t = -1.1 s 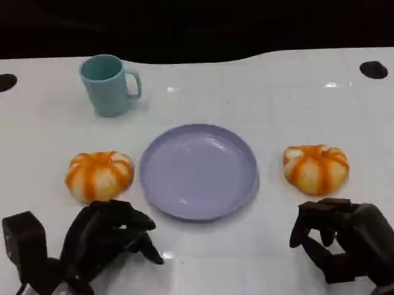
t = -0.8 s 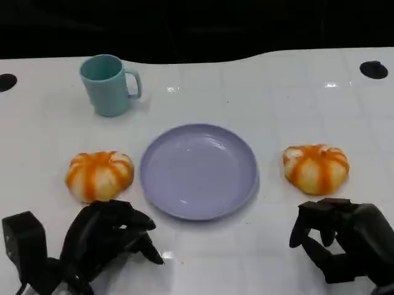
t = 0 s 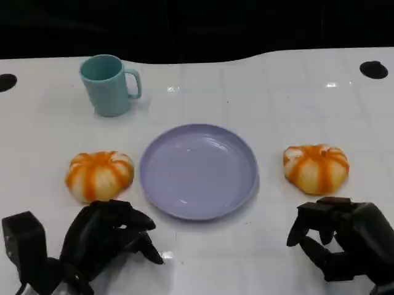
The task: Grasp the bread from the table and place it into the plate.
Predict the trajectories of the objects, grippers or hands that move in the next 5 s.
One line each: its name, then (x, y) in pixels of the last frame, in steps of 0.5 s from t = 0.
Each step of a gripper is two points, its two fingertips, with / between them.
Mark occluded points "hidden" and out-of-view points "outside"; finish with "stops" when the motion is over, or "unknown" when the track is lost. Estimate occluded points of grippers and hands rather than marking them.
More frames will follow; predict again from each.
orange-striped bread roll: (316, 169) (316, 169) (316, 169) (316, 169) (316, 169) (314, 165) (313, 161) (311, 157) (280, 133) (233, 135) (209, 151)
right gripper: (300, 238)/(289, 245) (303, 216)/(285, 199) (323, 195)/(309, 151) (320, 206)/(305, 143) (313, 202)/(295, 142) (308, 196)/(292, 146) (302, 190)/(290, 151) (297, 184)/(288, 155) (268, 161)/(257, 133) (225, 163)/(211, 137) (204, 179)/(182, 149)

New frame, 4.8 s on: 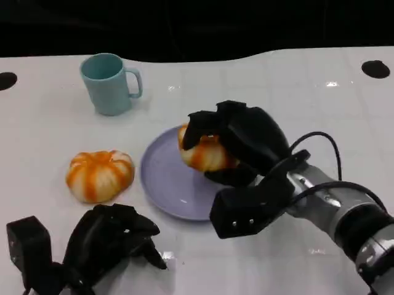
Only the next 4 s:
orange-striped bread roll: (209, 147) (208, 157) (204, 171) (202, 176) stops
right gripper: (204, 175)/(185, 148) (204, 185)/(179, 151) (197, 180)/(175, 130) (207, 182)/(187, 124) (239, 195)/(221, 158) (279, 211)/(263, 213) (295, 238)/(283, 250) (299, 245)/(289, 256) (300, 246)/(291, 256)

